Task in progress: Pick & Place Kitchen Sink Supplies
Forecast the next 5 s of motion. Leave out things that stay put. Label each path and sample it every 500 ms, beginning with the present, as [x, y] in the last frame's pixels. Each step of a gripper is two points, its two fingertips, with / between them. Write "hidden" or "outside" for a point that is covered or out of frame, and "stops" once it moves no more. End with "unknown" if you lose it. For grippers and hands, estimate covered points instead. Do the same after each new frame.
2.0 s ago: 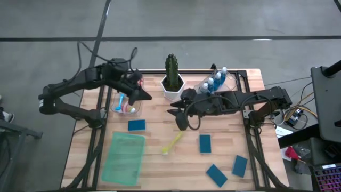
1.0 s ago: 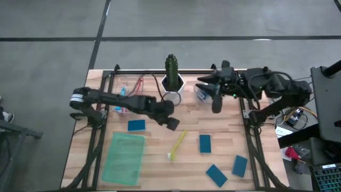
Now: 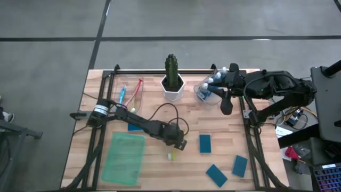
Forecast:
yellow dish brush: [176, 145] [169, 140] [162, 134] [149, 119] [137, 104] [127, 92] stops
robot's left gripper: [174, 142]/[179, 144] [175, 142]/[175, 143] [165, 131]/[166, 131] [138, 99]/[139, 100] [125, 83]/[126, 83] [127, 87]/[128, 87] [126, 89]/[129, 90] [143, 84]/[145, 85] [147, 75]/[148, 76] stops
robot's right gripper: [208, 89]/[209, 86] [206, 91]/[207, 89] [207, 91]/[208, 88] [206, 88]/[207, 86] [208, 76]/[209, 74] [207, 76]/[208, 74] [205, 91]/[206, 90] [206, 117]/[207, 116] [211, 135]/[214, 134] [208, 137]/[213, 136] [207, 141]/[212, 139]

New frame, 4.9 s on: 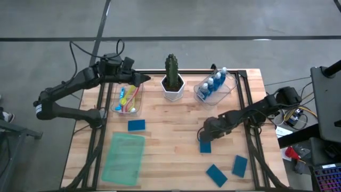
blue sponge: [205, 143] [192, 132] [180, 121] [169, 107] [168, 89] [165, 90] [161, 96] [146, 110] [128, 130] [121, 142] [124, 150]
robot's left gripper: [148, 76]/[150, 77] [148, 76]/[150, 77] [149, 80]/[151, 81] [153, 84]/[154, 85] [156, 84]/[158, 86] [163, 86]/[165, 88] [162, 93]/[162, 94] [145, 108]/[145, 108] [124, 128]/[125, 128] [121, 141]/[121, 142] [128, 154]/[128, 154]
robot's right gripper: [207, 141]/[212, 139] [204, 136]/[204, 136] [187, 127]/[187, 127] [174, 99]/[174, 99] [174, 83]/[174, 83] [172, 82]/[172, 82] [172, 83]/[172, 83] [170, 87]/[170, 87] [170, 85]/[170, 85] [170, 82]/[170, 82] [170, 79]/[170, 79]

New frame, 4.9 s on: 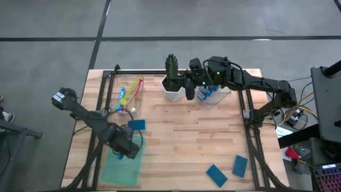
blue sponge: [123, 149] [127, 153] [131, 157] [134, 160] stops
robot's left gripper: [124, 151]/[124, 151] [133, 160]/[134, 161] [136, 162]/[136, 162] [136, 162]/[136, 162] [134, 162]/[137, 162] [133, 163]/[137, 163] [132, 163]/[137, 163] [145, 147]/[149, 146] [157, 127]/[159, 128] [155, 131]/[155, 135] [154, 132]/[154, 135]
robot's right gripper: [170, 79]/[170, 79] [174, 77]/[174, 77] [181, 73]/[181, 73] [181, 74]/[181, 74] [181, 74]/[181, 74] [181, 74]/[181, 74] [182, 77]/[182, 77] [197, 105]/[197, 105] [207, 133]/[207, 133] [216, 159]/[218, 157] [217, 165]/[221, 162]

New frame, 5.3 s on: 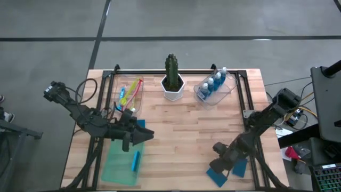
blue sponge: [217, 175] [217, 176] [212, 176] [198, 167] [177, 151] [161, 137] [158, 130] [156, 126] [154, 124] [153, 121] [152, 122]
robot's left gripper: [154, 132]/[153, 135] [154, 132]/[153, 135] [154, 133]/[153, 136] [153, 137]/[152, 140] [151, 137]/[152, 140] [148, 133]/[150, 137] [148, 128]/[150, 131] [148, 127]/[150, 130] [147, 124]/[149, 127] [147, 122]/[149, 125] [148, 121]/[148, 122]
robot's right gripper: [217, 169]/[220, 166] [214, 175]/[218, 172] [212, 173]/[213, 172] [202, 168]/[202, 168] [178, 151]/[178, 151] [166, 131]/[166, 131] [162, 125]/[162, 125] [162, 121]/[162, 121] [160, 121]/[160, 121] [158, 117]/[159, 117] [158, 117]/[158, 117]

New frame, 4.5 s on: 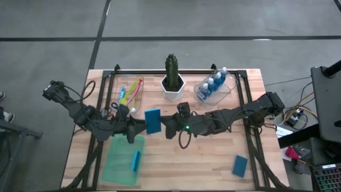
blue sponge: [153, 121] [152, 122] [152, 122] [141, 143] [123, 155] [125, 156] [127, 158] [129, 159] stops
robot's left gripper: [147, 122]/[149, 125] [148, 121]/[148, 122] [147, 123]/[147, 124] [137, 143]/[137, 143] [119, 155]/[119, 155] [120, 157]/[121, 157] [125, 157]/[125, 157] [127, 160]/[128, 160] [126, 160]/[127, 160] [127, 161]/[128, 161] [127, 162]/[129, 162]
robot's right gripper: [158, 117]/[159, 117] [158, 117]/[158, 117] [160, 127]/[161, 124] [171, 122]/[172, 118] [174, 120]/[175, 116] [174, 117]/[175, 114] stops

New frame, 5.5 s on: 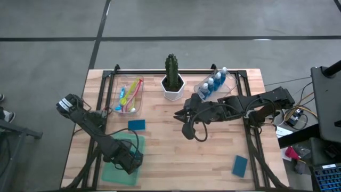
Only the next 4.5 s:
blue sponge: [240, 166] [240, 166] [240, 166] [240, 166] [240, 166] hidden hidden hidden [205, 158] [194, 142]
robot's left gripper: [127, 162]/[130, 162] [126, 162]/[129, 162] [146, 144]/[149, 144] [158, 134]/[159, 136] [167, 131]/[167, 133] [167, 131]/[167, 133] [167, 130]/[167, 132] [167, 130]/[168, 132] [167, 131]/[167, 133] [164, 132]/[163, 134]
robot's right gripper: [174, 117]/[175, 114] [175, 117]/[176, 115] [194, 126]/[195, 124] [211, 146]/[216, 142] [227, 166]/[233, 165] [232, 167]/[237, 166] [232, 168]/[235, 167] [228, 169]/[228, 169] [204, 162]/[204, 162] [198, 147]/[198, 147]

